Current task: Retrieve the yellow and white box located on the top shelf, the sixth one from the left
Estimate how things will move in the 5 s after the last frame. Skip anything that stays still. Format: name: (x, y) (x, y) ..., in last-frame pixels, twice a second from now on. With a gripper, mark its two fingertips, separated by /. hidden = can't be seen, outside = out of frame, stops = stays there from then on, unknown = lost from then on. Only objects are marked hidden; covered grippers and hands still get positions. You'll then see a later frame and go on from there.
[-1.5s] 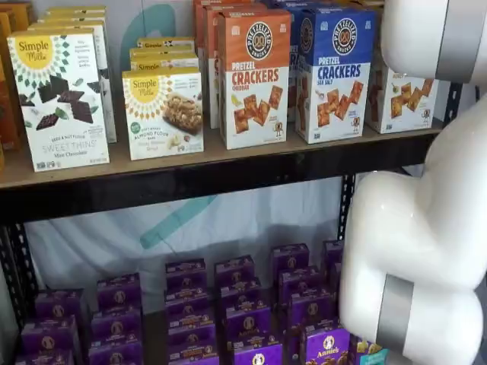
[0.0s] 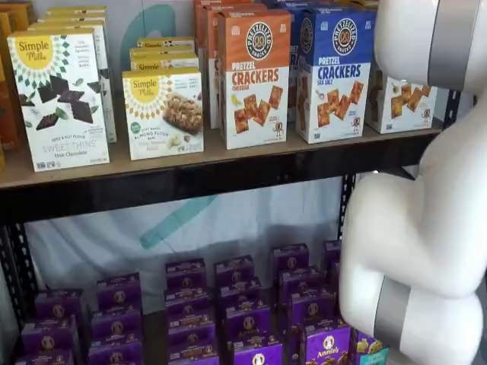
robot gripper: (397, 65)/(460, 60) (396, 63)/(459, 58) (394, 58)/(456, 54) (392, 54)/(452, 50) (389, 52)/(450, 47) (387, 49)/(447, 44) (386, 47)/(445, 43) (386, 46)/(444, 42) stops

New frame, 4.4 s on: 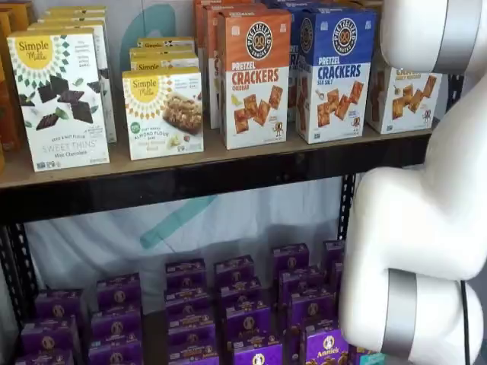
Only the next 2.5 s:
yellow and white pretzel cracker box: (406, 71) (407, 71) (407, 71) (409, 71) (412, 69) (425, 83)
robot gripper: (387, 47)/(441, 43) (387, 48)/(441, 44) (387, 48)/(441, 44) (389, 47)/(443, 43) (392, 46)/(447, 43) (404, 59)/(463, 55)

